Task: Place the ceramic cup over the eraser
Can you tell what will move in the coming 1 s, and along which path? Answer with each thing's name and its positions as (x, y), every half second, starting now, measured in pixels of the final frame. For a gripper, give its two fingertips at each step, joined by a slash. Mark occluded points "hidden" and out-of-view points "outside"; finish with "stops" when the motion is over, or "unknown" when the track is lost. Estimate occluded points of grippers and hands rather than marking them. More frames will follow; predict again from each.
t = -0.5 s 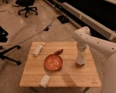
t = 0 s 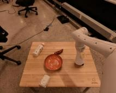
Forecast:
robot's right gripper: (79, 55)/(78, 54) (80, 55)/(78, 54) (83, 57)/(79, 52)

